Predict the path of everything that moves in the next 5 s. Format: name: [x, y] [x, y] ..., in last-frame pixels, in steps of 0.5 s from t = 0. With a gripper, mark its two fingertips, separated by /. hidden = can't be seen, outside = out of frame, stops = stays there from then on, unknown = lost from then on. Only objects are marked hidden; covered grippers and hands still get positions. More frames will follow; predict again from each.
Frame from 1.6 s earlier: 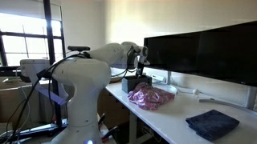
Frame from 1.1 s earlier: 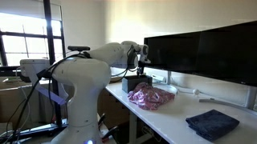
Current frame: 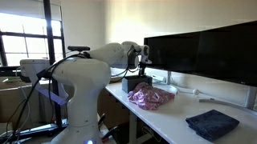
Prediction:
pink garment: hidden hidden hidden hidden hidden hidden hidden [133, 79] [132, 76] [131, 70] [129, 63]
dark gray box: [137, 84] [137, 84] [136, 83] [135, 83] [135, 83] [135, 83] [135, 83] [134, 83] stops
gripper: [141, 79]/[140, 79] [141, 82]/[140, 82] [141, 82]/[141, 81] [140, 84]/[140, 83] [139, 86]/[139, 85] [139, 85]/[139, 85] [138, 83]/[138, 83] [137, 79]/[137, 79] [136, 74]/[135, 74] [133, 67]/[133, 67] [133, 58]/[133, 59]

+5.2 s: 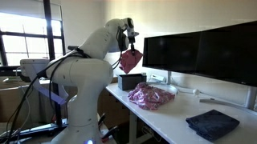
pink garment: [131, 60] [134, 58] [138, 55] [143, 51] [148, 47] [151, 41] [153, 32] [153, 24] [153, 18] [155, 14] [159, 10]
gripper: [134, 56]/[134, 56] [137, 53]/[137, 53] [143, 50]/[144, 50] [150, 45]/[151, 45] [152, 41]/[153, 41] [155, 33]/[156, 34] [156, 23]/[157, 24] [155, 14]/[157, 15] [156, 7]/[158, 8] [160, 1]/[163, 2] outside

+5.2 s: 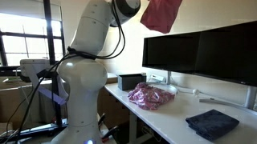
pink garment: [162, 8] [163, 6] [165, 8] [167, 10] [170, 14] [173, 20] [175, 25] [178, 30] [185, 33] [181, 107] [180, 113]
gripper: outside outside outside outside outside [181, 2]/[185, 3] [178, 13]/[182, 14] [181, 19]/[184, 20] [187, 22]/[191, 22] [183, 21]/[195, 22] [181, 19]/[197, 21]

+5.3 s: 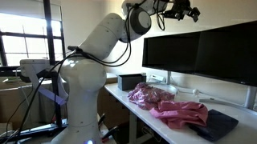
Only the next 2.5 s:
gripper: [181, 19]/[196, 20] [170, 10]/[186, 13] [163, 6]/[177, 12] [161, 12]/[171, 20] [160, 13]/[165, 22] [160, 13]/[165, 22]

